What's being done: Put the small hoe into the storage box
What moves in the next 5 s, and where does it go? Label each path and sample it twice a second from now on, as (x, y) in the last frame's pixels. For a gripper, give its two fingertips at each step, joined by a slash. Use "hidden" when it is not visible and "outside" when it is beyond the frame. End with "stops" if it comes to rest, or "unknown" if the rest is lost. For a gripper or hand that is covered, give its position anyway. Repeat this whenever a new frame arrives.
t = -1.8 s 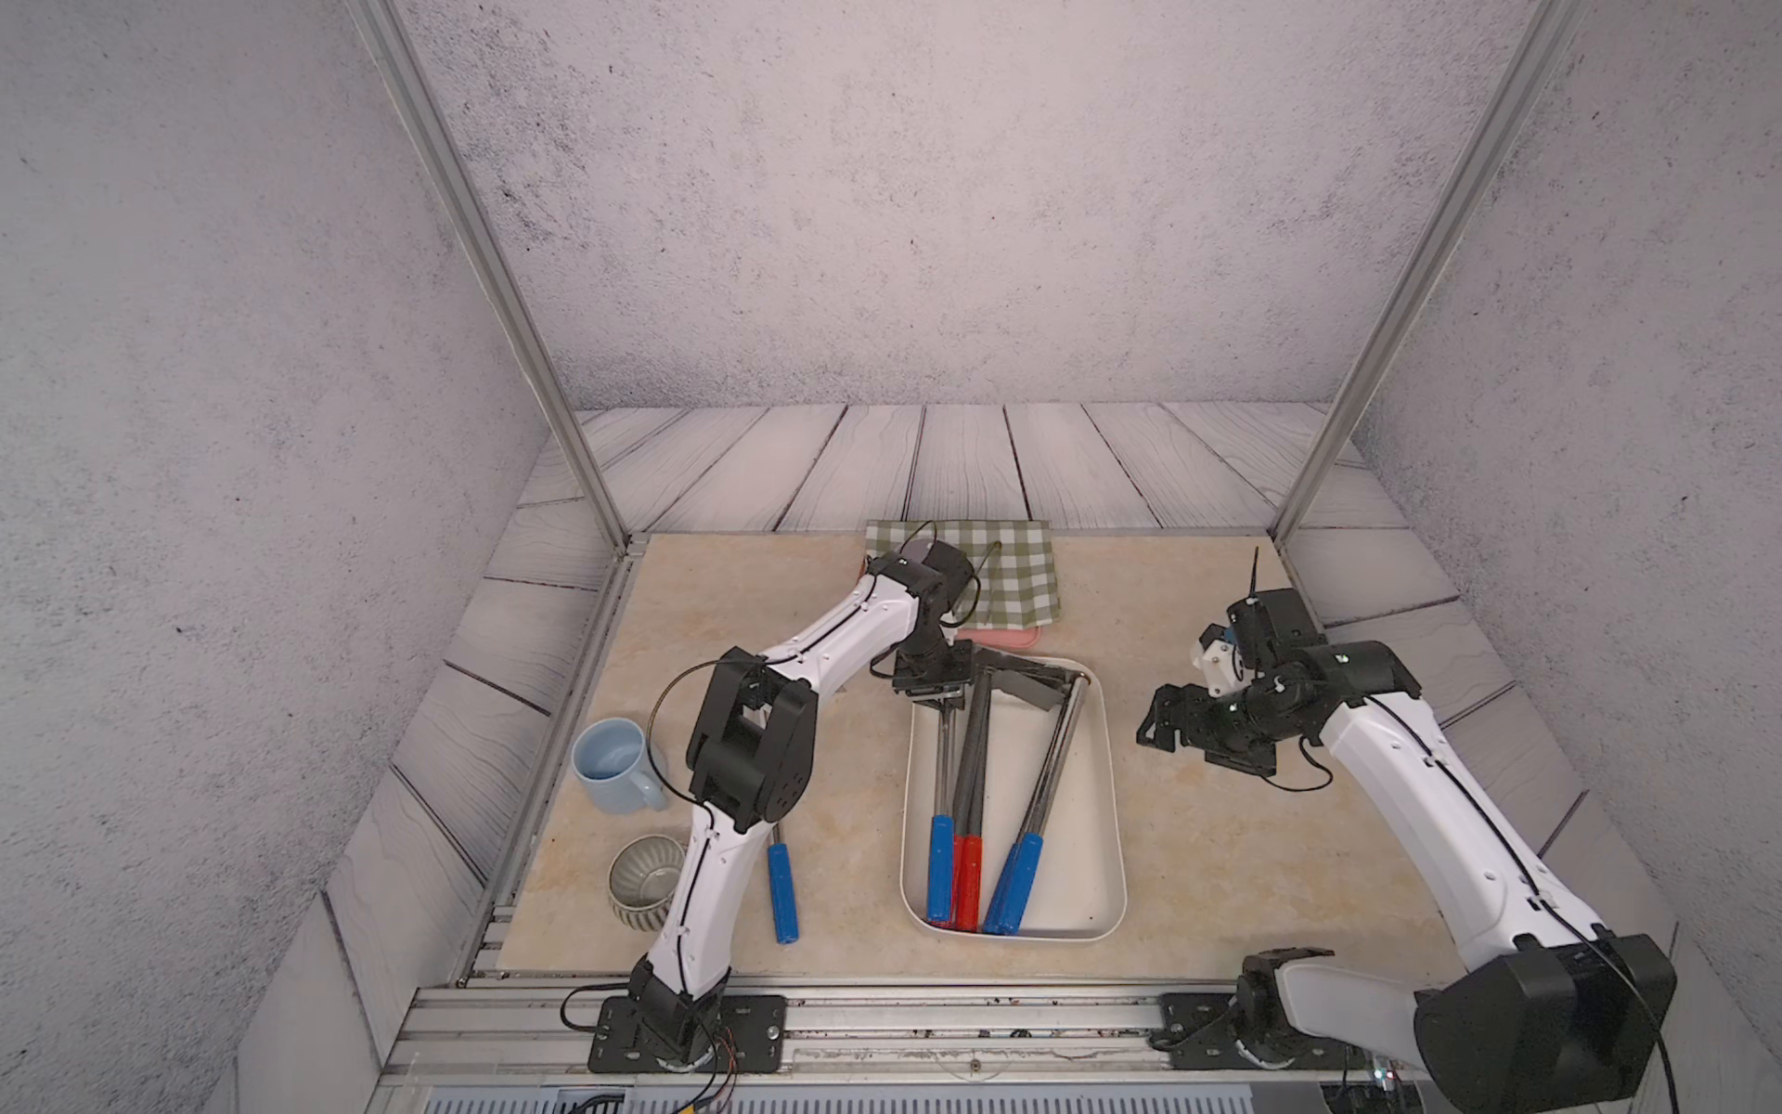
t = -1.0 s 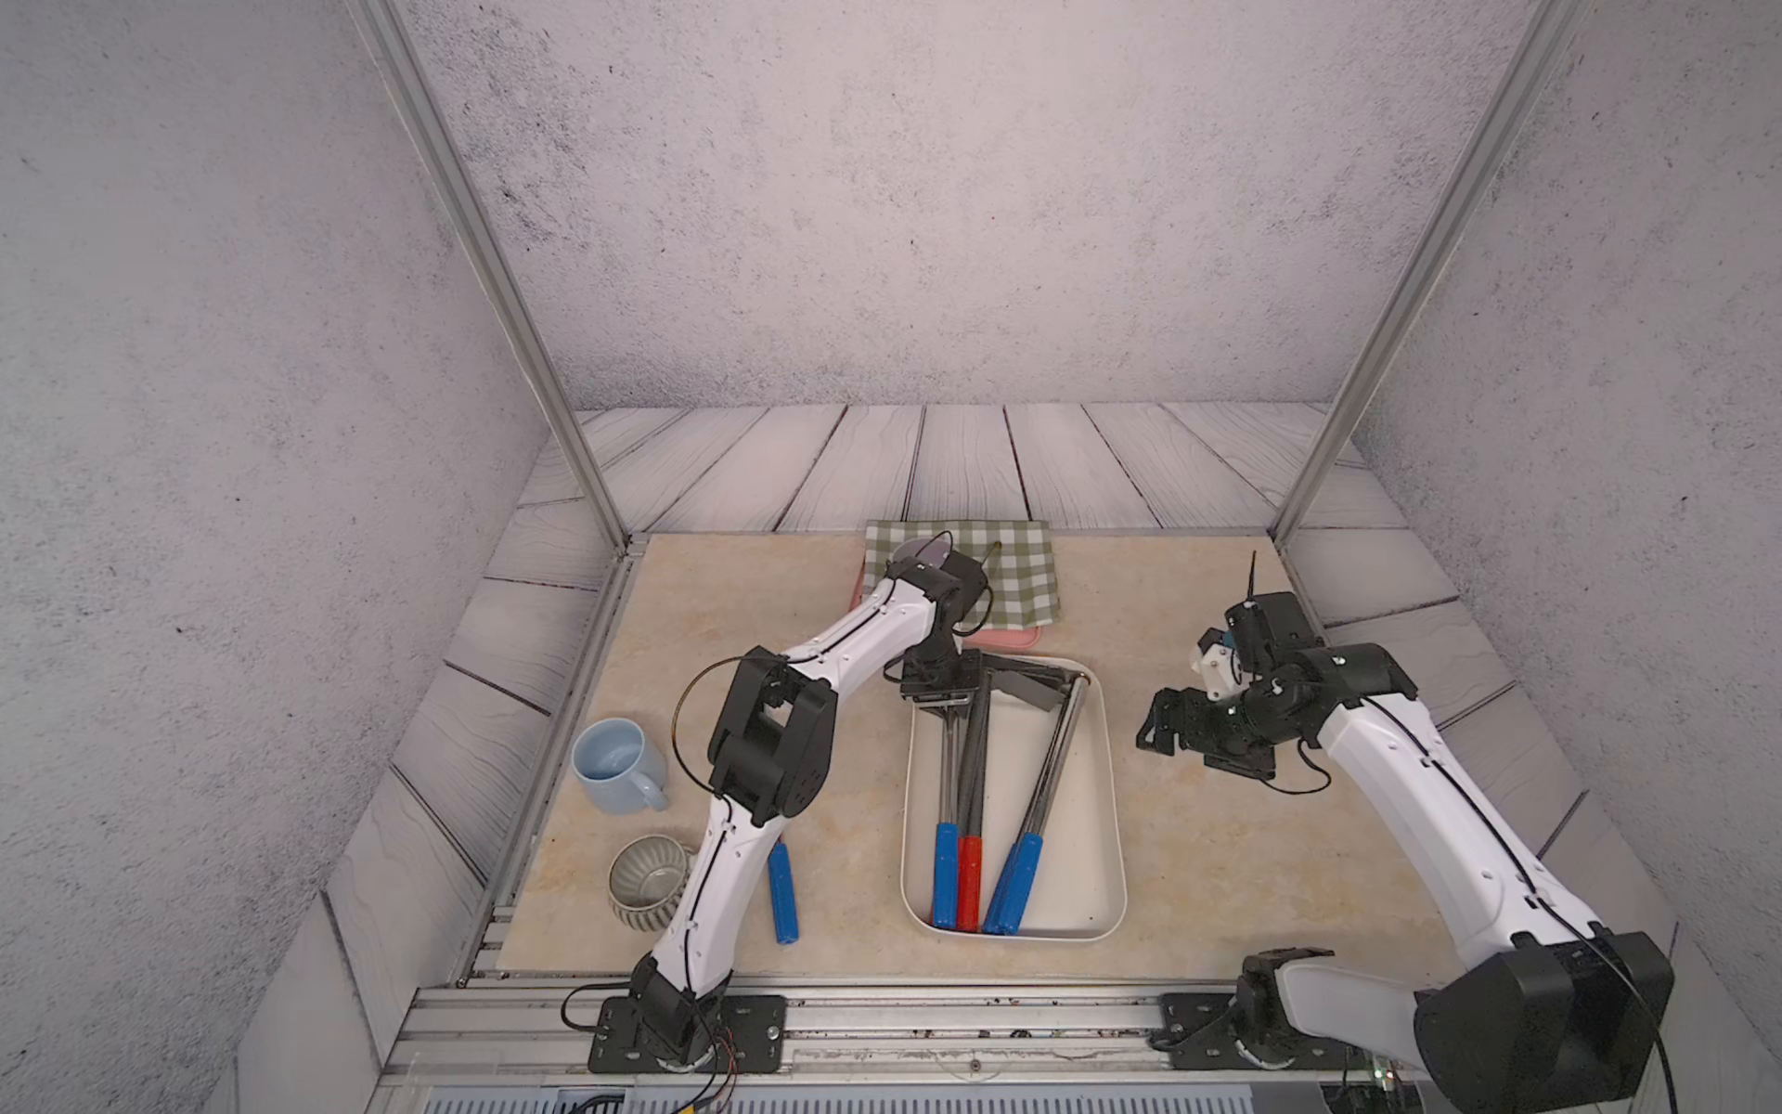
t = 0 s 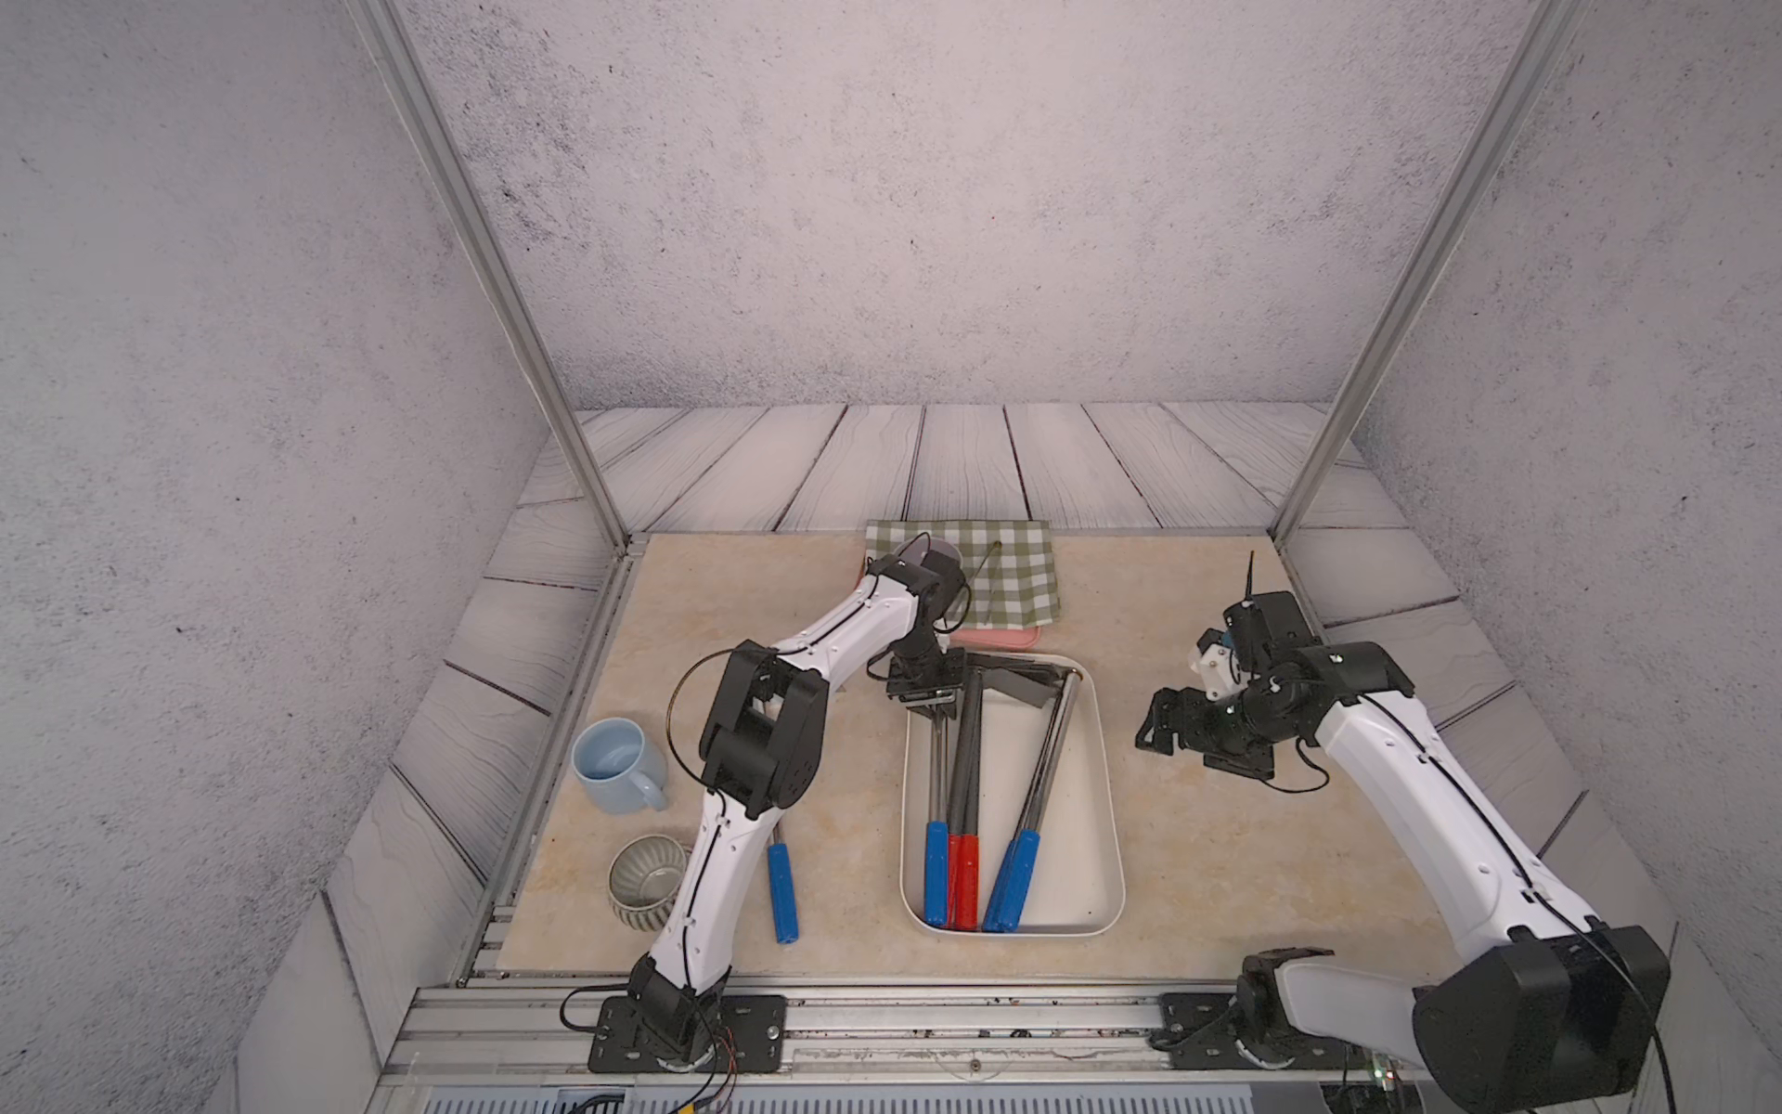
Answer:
robot's left gripper: (938, 719)/(952, 717) (931, 719)/(946, 718) (933, 727)/(948, 725) (932, 725)/(947, 724) (932, 719)/(947, 719) (927, 727)/(942, 727) (929, 727)/(944, 727) (928, 707)/(951, 707) (910, 701)/(931, 700) (896, 691)/(916, 690) (892, 695)/(910, 694)
robot's right gripper: (1140, 742)/(1204, 761) (1139, 741)/(1203, 761) (1139, 743)/(1203, 762) (1129, 734)/(1172, 752) (1119, 710)/(1146, 724) (1120, 714)/(1141, 726) (1107, 701)/(1114, 706) (1065, 663)/(1066, 664) (1012, 642)/(1012, 643) (994, 648)/(995, 649) (989, 649)/(990, 650)

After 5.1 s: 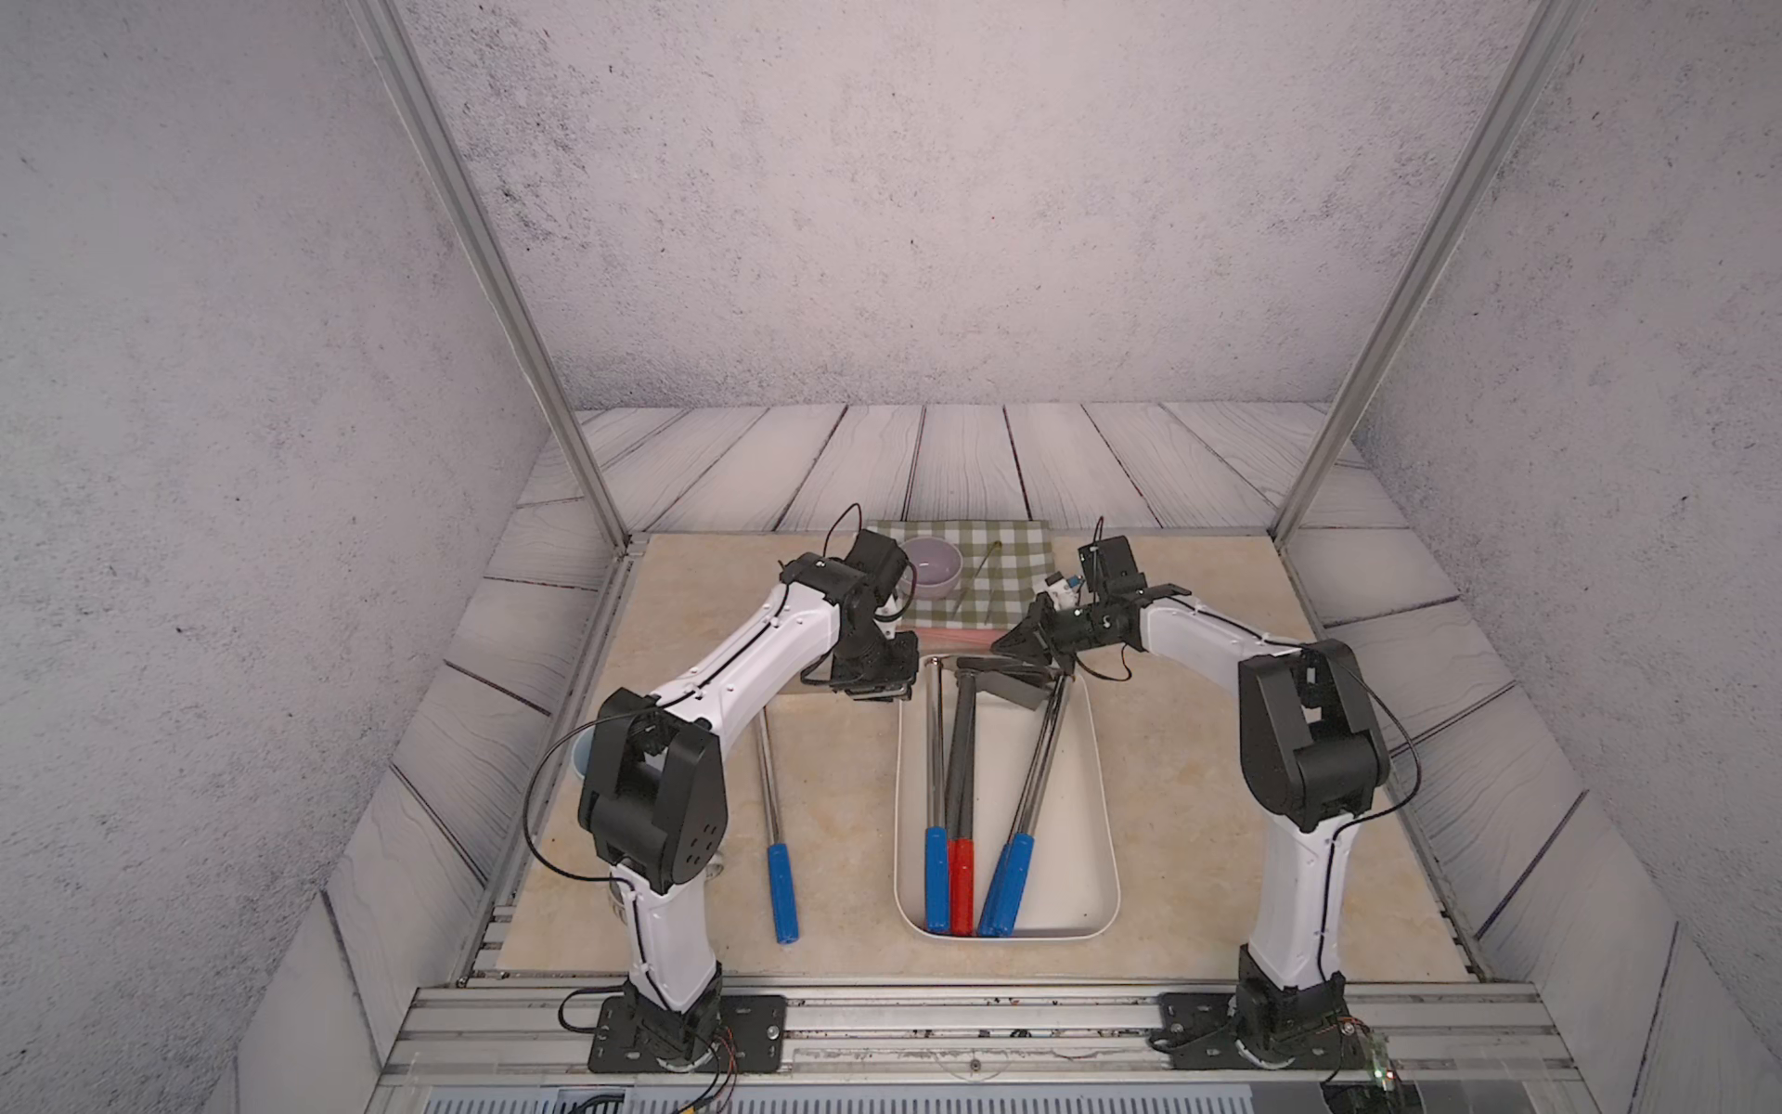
robot's left gripper: (893, 697)/(909, 695) (892, 701)/(909, 699) (939, 703)/(963, 700) (935, 713)/(957, 710) (941, 714)/(955, 712) (933, 718)/(948, 717) (933, 721)/(948, 720) (933, 721)/(948, 720) (932, 720)/(946, 719) (900, 706)/(934, 709) (865, 665)/(901, 668)

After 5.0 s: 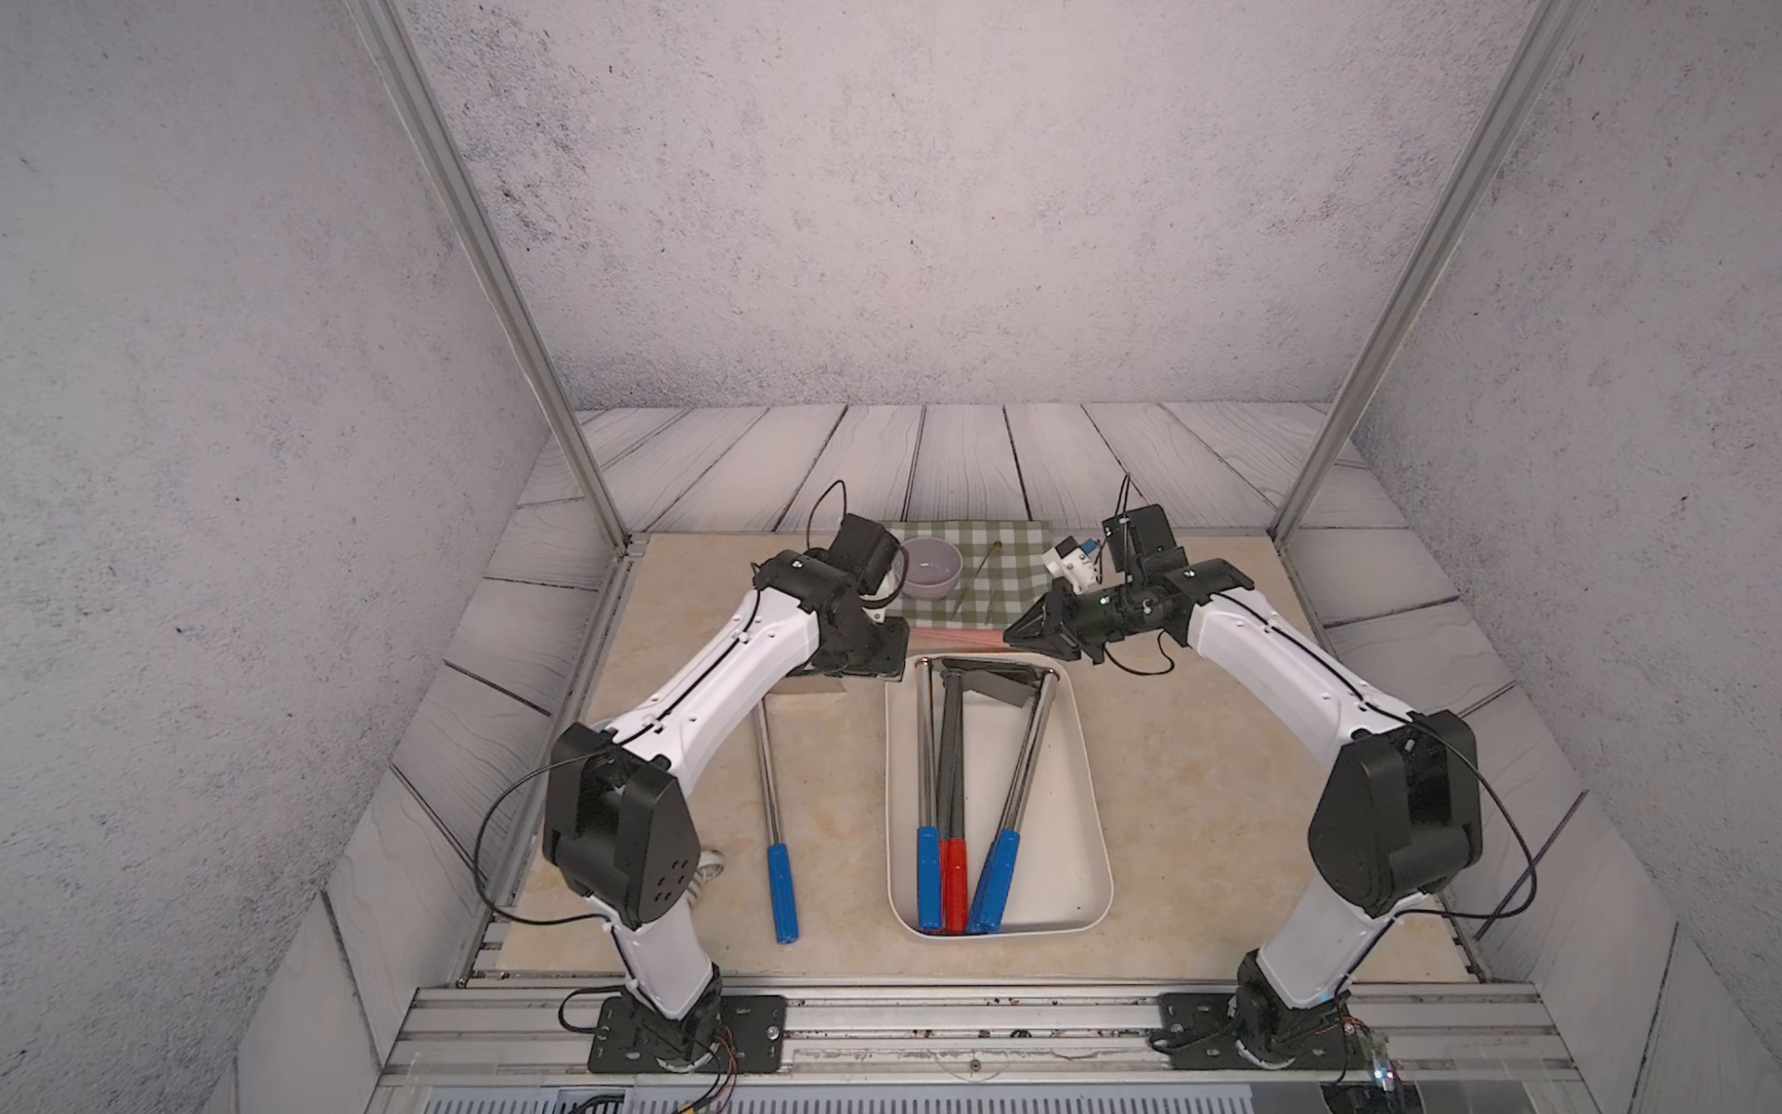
small hoe with blue handle: (782, 802) (782, 802) (782, 802) (782, 802) (782, 802) (785, 800) (778, 773) (797, 765) (845, 770) (897, 771) (912, 778)
robot's left gripper: (865, 665)/(901, 668) (757, 711)/(801, 704) (746, 742)/(788, 729) (746, 764)/(784, 752) (749, 771)/(780, 762) (761, 768)/(778, 763) (755, 749)/(771, 745) (760, 719)/(778, 716) (855, 702)/(873, 702) (897, 703)/(914, 704) (897, 720)/(914, 721)
robot's right gripper: (1005, 636)/(1011, 641) (1039, 663)/(1049, 669) (1054, 684)/(1066, 690) (1057, 697)/(1069, 703) (1059, 704)/(1071, 710) (1060, 706)/(1072, 713) (1064, 704)/(1075, 711) (1070, 701)/(1082, 707) (1082, 705)/(1094, 712) (1097, 708)/(1109, 715) (1099, 710)/(1111, 717)

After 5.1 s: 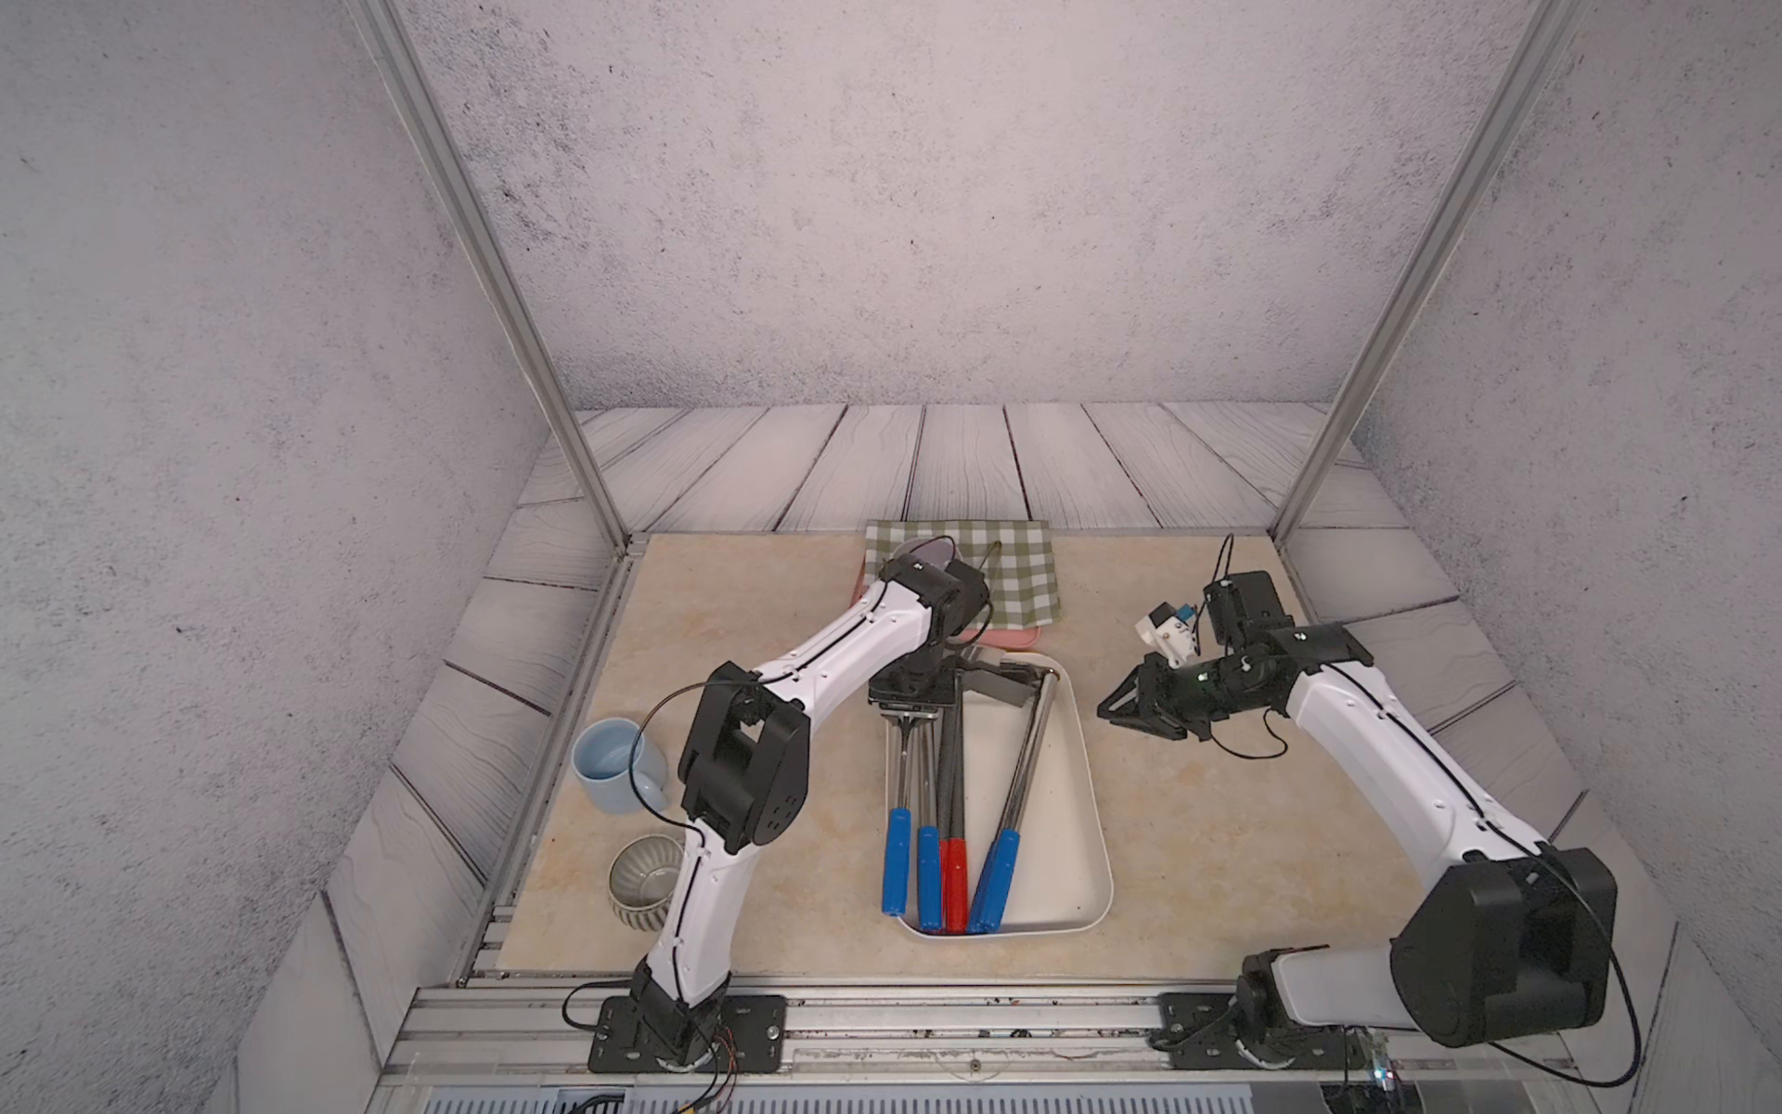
small hoe with blue handle: (913, 780) (916, 780) (930, 789) (937, 793) (939, 793) (940, 792) (946, 792) stops
robot's left gripper: (897, 720)/(914, 722) (900, 719)/(917, 720) (916, 735)/(932, 735) (922, 737)/(939, 737) (923, 737)/(940, 737) (931, 718)/(953, 716) (930, 732)/(950, 729) (939, 737)/(956, 735) (936, 729)/(960, 725) (865, 682)/(900, 676) (706, 716)/(753, 696)
robot's right gripper: (1100, 711)/(1112, 718) (1100, 713)/(1112, 720) (1100, 715)/(1112, 723) (1101, 716)/(1113, 724) (1100, 716)/(1112, 723) (1100, 718)/(1112, 725) (1100, 721)/(1112, 728) (1100, 720)/(1111, 727) (1099, 717)/(1110, 725) (1106, 716)/(1118, 723) (1155, 676)/(1181, 685)

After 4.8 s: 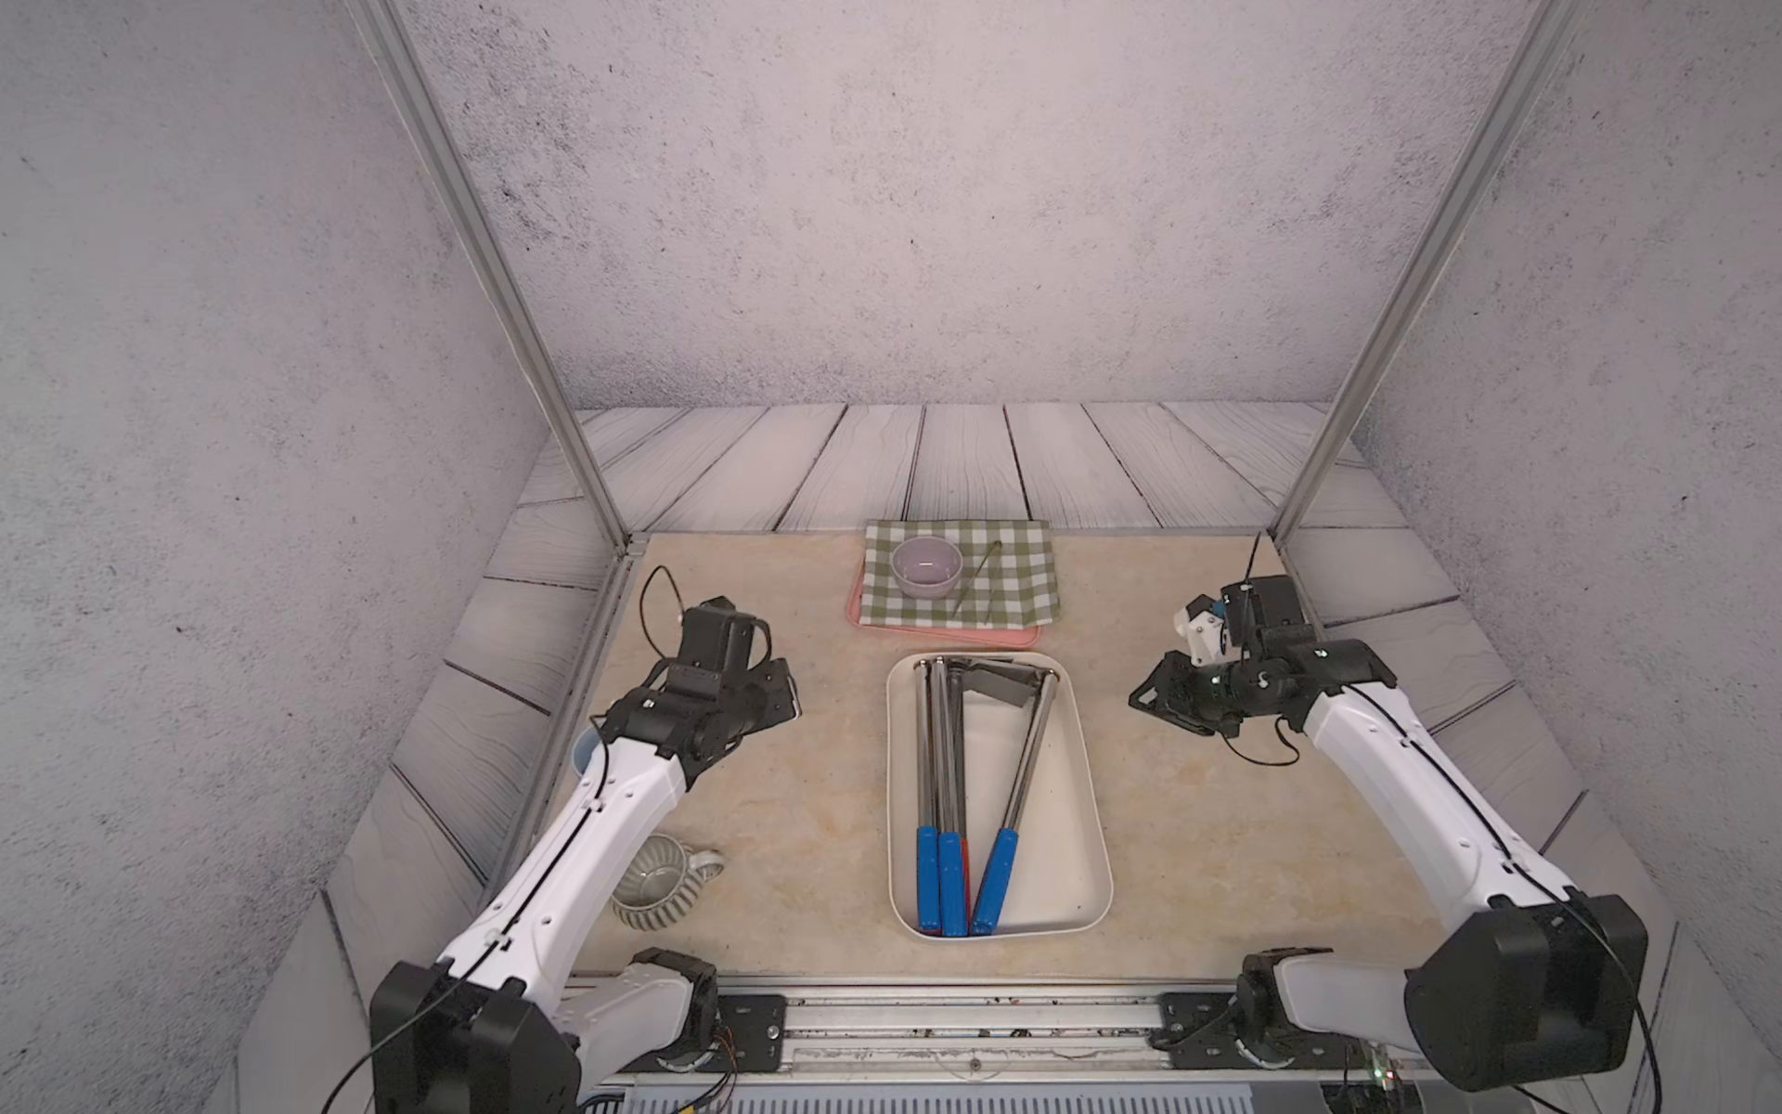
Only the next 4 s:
robot's left gripper: (752, 700)/(793, 686) (655, 734)/(711, 709) (618, 727)/(676, 696) (625, 726)/(682, 698) (662, 695)/(718, 683) stops
robot's right gripper: (1132, 700)/(1149, 708) (1169, 675)/(1244, 689) (1195, 680)/(1273, 689) (1175, 679)/(1247, 687) stops

